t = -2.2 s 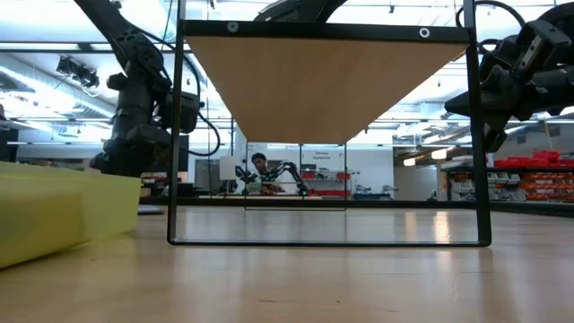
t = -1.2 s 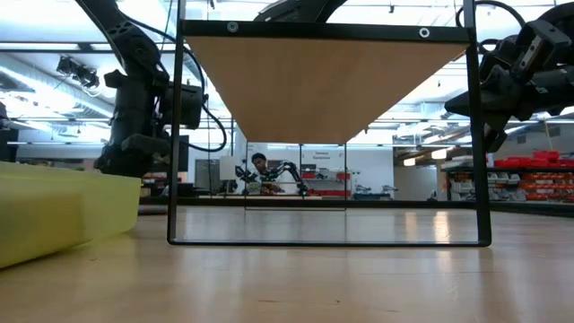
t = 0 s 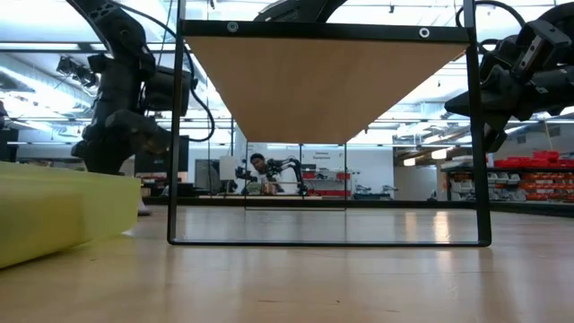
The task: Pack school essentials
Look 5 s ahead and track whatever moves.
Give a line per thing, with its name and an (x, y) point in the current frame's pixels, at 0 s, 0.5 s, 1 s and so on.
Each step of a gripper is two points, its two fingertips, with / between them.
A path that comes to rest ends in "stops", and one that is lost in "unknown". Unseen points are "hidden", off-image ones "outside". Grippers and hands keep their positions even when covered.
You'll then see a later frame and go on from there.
flat white box: (117, 200) (122, 165) (126, 129) (109, 93) (91, 57) (71, 34) (49, 30) (27, 46) (3, 145) hidden hidden
robot's left gripper: (102, 196)/(102, 196) (100, 166)/(100, 166) (108, 127)/(108, 127) (109, 81)/(109, 81) (72, 56)/(72, 56) (70, 38)/(70, 38) (33, 23)/(33, 23) outside outside (8, 154)/(8, 154) (7, 175)/(2, 173)

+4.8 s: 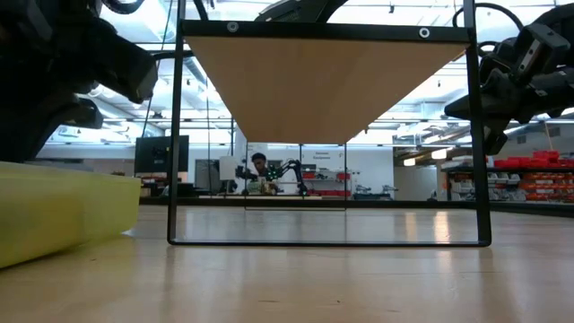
robot's left gripper: (5, 172)/(5, 172) (10, 162)/outside outside outside outside (48, 134)/(47, 134) (135, 99)/(135, 99) (139, 98)/(139, 98) (144, 89)/(144, 89) (152, 78)/(152, 77) (153, 90)/(153, 89)

